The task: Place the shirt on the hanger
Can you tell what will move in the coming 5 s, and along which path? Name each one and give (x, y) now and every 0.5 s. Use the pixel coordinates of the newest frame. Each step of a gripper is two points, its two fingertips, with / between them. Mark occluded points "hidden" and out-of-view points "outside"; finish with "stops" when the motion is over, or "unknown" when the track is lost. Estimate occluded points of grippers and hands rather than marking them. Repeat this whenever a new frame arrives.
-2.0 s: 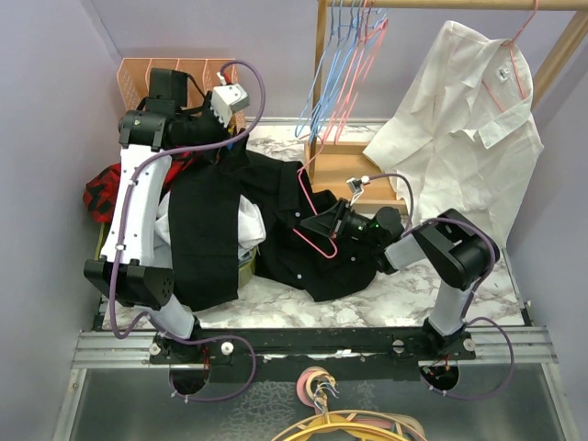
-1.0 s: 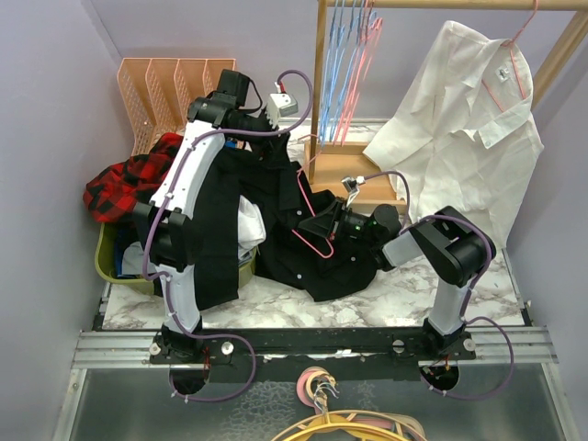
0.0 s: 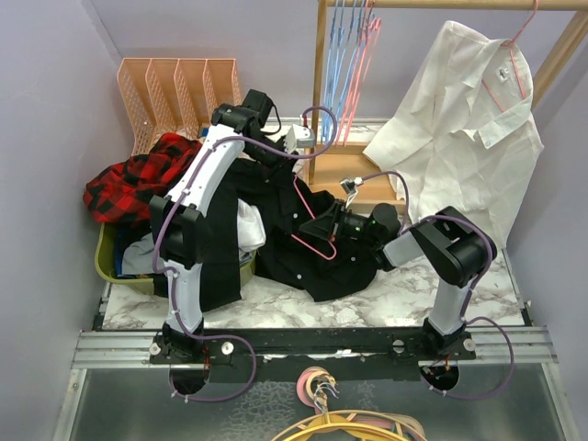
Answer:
pink wire hanger: (290, 206) (289, 200) (288, 193) (289, 192) (290, 191) (289, 189) (283, 186) (276, 184) (286, 185) (298, 194) (294, 211)
robot's left gripper: (293, 185)/(293, 188) (288, 190)/(288, 192) (285, 176)/(285, 178) (285, 178)/(285, 180) (284, 173)/(284, 175) (281, 174)/(282, 177) (273, 168)/(274, 170) (270, 169)/(271, 171) (278, 157)/(279, 159) (302, 180)/(302, 182) (296, 201)/(296, 204)
robot's right gripper: (299, 227)/(299, 226) (299, 225)/(299, 224) (308, 220)/(315, 204) (349, 241)/(362, 230) (330, 238)/(341, 229) (322, 233)/(330, 223) (327, 226)/(328, 226) (339, 220)/(340, 220) (307, 221)/(307, 220) (296, 247)/(296, 219) (328, 253)/(341, 217)

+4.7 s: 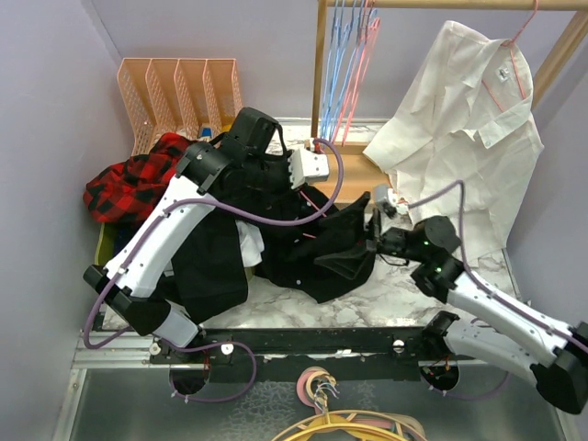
black button-up shirt: (273, 232) (268, 242) (266, 246) (267, 246) (269, 244) (271, 240) (282, 236) (301, 236) (328, 233) (390, 192) (416, 159)
pink wire hanger: (299, 206) (290, 215) (287, 220) (289, 221) (293, 217) (303, 212) (335, 207) (367, 204) (391, 191) (444, 115) (455, 68)
robot's left gripper: (300, 196)/(300, 198) (295, 201)/(295, 204) (291, 209)/(291, 212) (293, 208)/(293, 210) (296, 208)/(296, 210) (297, 199)/(297, 205) (270, 171)/(278, 206) (253, 140)/(272, 179) (223, 106)/(262, 130) (198, 111)/(240, 127) (139, 100)/(188, 105)
robot's right gripper: (315, 258)/(319, 221) (335, 253)/(352, 221) (331, 250)/(345, 226) (316, 245)/(316, 242) (304, 237)/(305, 229) (309, 230)/(309, 228) (339, 235)/(340, 234) (369, 238)/(371, 237) (394, 229)/(396, 230) (452, 146)/(454, 146) (457, 94)/(459, 94)

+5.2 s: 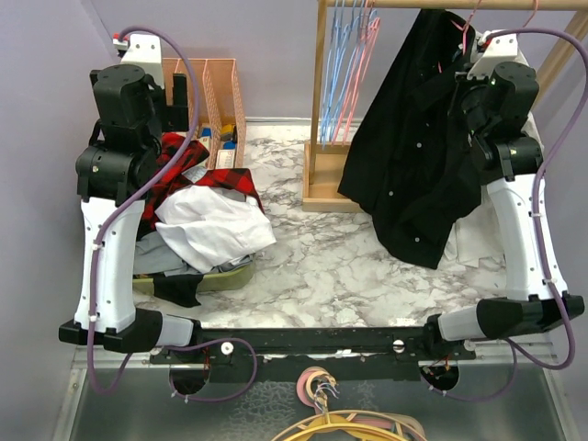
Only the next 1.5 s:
pink wire hanger: (457, 53) (469, 55) (466, 62) (464, 62)
robot's left gripper: (122, 102)/(171, 104) (112, 108)/(160, 108) (117, 120)/(162, 120) (107, 129)/(152, 125)
robot's right gripper: (457, 87)/(460, 87) (466, 89)/(468, 90) (459, 100)/(462, 100) (487, 52)/(538, 58)

